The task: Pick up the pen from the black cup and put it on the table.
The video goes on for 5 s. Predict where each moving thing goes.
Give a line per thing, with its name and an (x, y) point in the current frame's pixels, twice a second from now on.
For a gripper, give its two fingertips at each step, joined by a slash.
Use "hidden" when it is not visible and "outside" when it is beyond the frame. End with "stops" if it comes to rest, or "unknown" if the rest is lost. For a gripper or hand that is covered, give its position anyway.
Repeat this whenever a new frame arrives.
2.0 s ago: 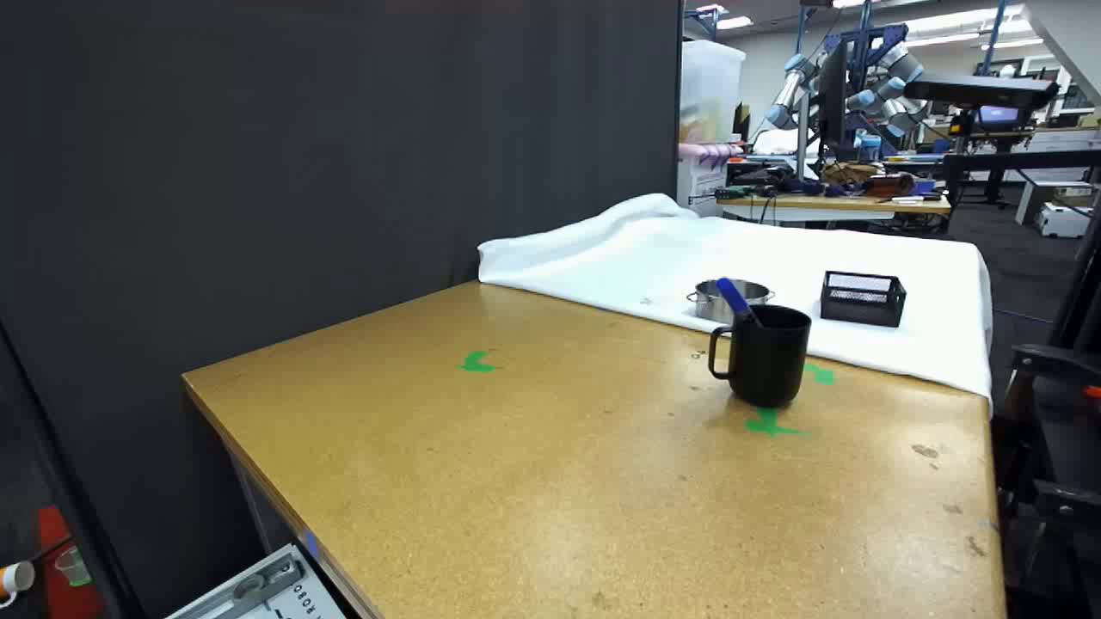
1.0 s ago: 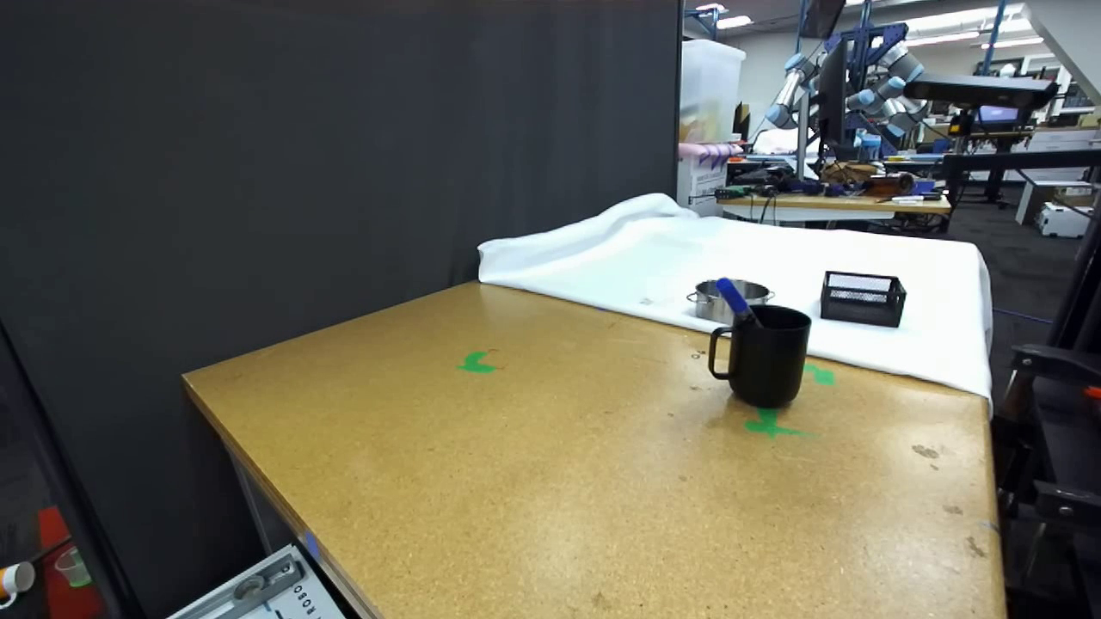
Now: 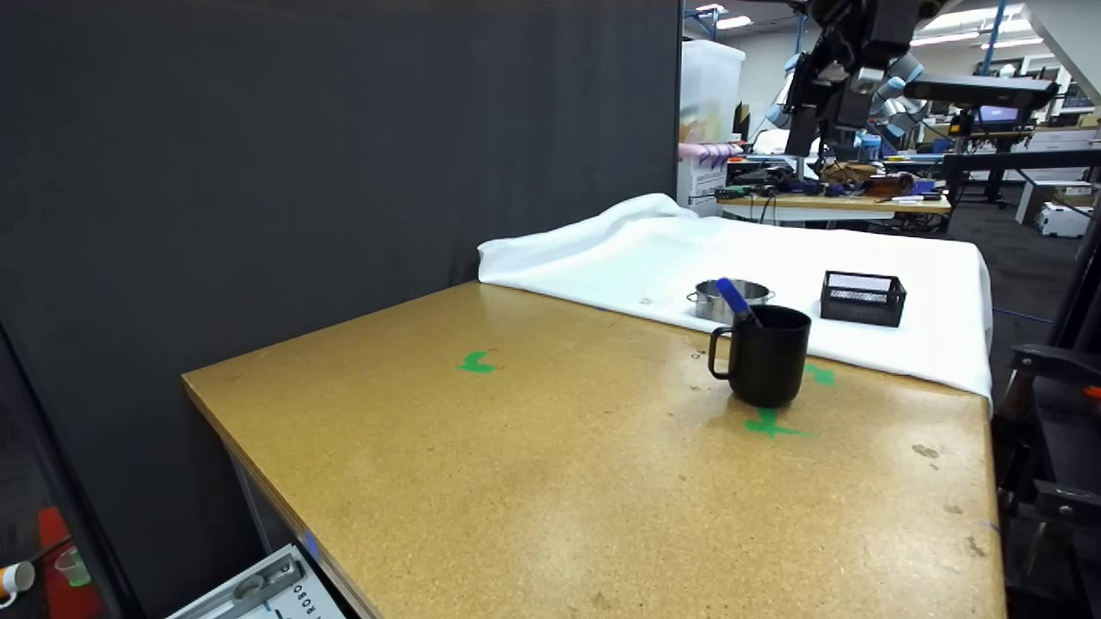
gripper: (795, 155)/(844, 131) (793, 154)/(847, 130) (785, 166)/(861, 149) (758, 215)/(822, 212) (727, 209)/(782, 216) (727, 209)/(782, 216) (733, 216)/(787, 223) (740, 225)/(797, 237) (740, 241)/(797, 259) (729, 261)/(776, 288) (734, 285)/(781, 315)

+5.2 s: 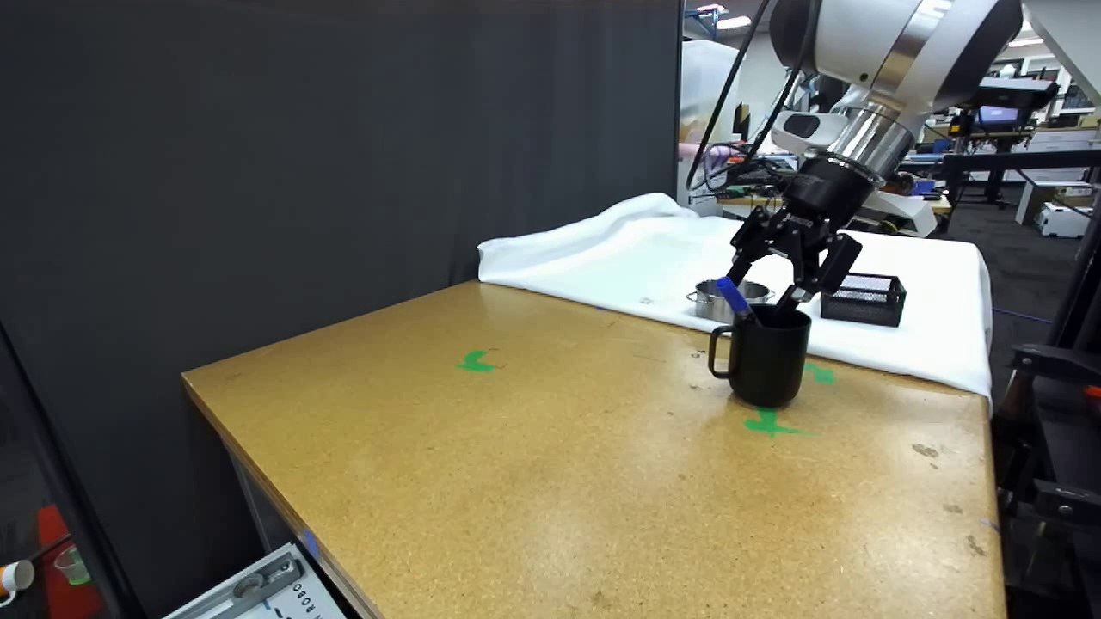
marker pen with blue cap: (754, 325) (754, 325) (748, 322) (748, 320) (734, 276) (723, 275) (741, 355) (761, 424) (748, 445) stops
gripper: (734, 289)/(782, 319) (732, 302)/(772, 327) (741, 315)/(754, 324) (742, 316)/(751, 321) (728, 269)/(736, 274) (710, 266)/(720, 273) (732, 357)/(746, 366) (746, 424)/(761, 432) (707, 409)/(762, 438) (737, 420)/(835, 457) (701, 228)/(784, 239)

